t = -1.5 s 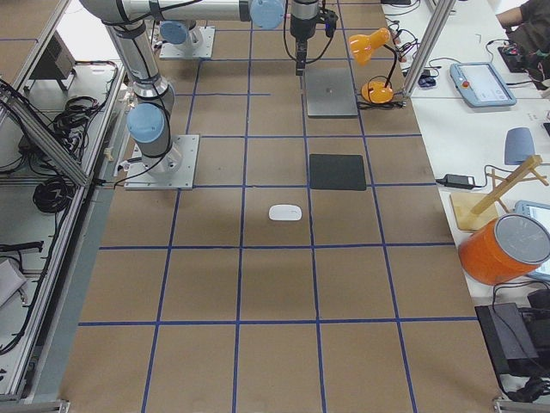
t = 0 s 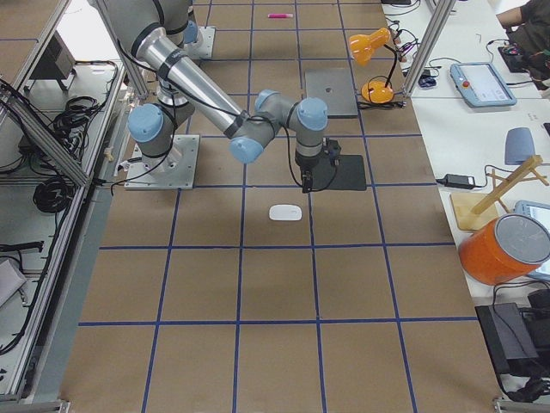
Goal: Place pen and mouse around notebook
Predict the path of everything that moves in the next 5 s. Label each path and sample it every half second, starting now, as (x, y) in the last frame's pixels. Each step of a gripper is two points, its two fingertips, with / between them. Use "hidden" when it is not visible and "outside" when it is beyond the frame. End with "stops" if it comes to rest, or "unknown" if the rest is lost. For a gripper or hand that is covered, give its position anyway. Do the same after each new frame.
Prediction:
white computer mouse: (285, 213) (285, 213) (288, 211) (291, 210) (294, 208) (321, 177) (336, 161) (336, 164) stops
pink pen: (280, 15) (280, 15) (280, 15) (280, 14) (280, 14) (287, 19) (288, 34) (284, 51) hidden hidden hidden
right gripper: (306, 193)/(307, 184) (291, 218)/(292, 209) (289, 220)/(290, 210) (289, 220)/(289, 209) (288, 219)/(289, 208) (315, 187)/(316, 176) (332, 170)/(332, 159) (333, 167)/(334, 157) (333, 154)/(334, 145) (329, 135)/(329, 128) (318, 111)/(318, 104)
left gripper: outside outside outside outside (280, 16)/(280, 12) (288, 21)/(286, 17) (291, 36)/(287, 34) (287, 60)/(280, 58) (284, 80)/(272, 78) (284, 87)/(268, 85) (287, 79)/(270, 75)

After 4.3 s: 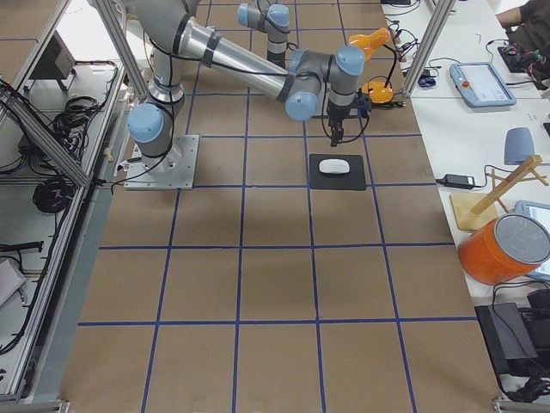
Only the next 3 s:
right gripper: (333, 146)/(334, 139) (323, 122)/(323, 115) (312, 97)/(312, 90) (304, 78)/(304, 72) stops
left gripper: (283, 91)/(267, 89) (286, 82)/(269, 79) (289, 74)/(270, 69) (291, 67)/(272, 61) outside outside outside

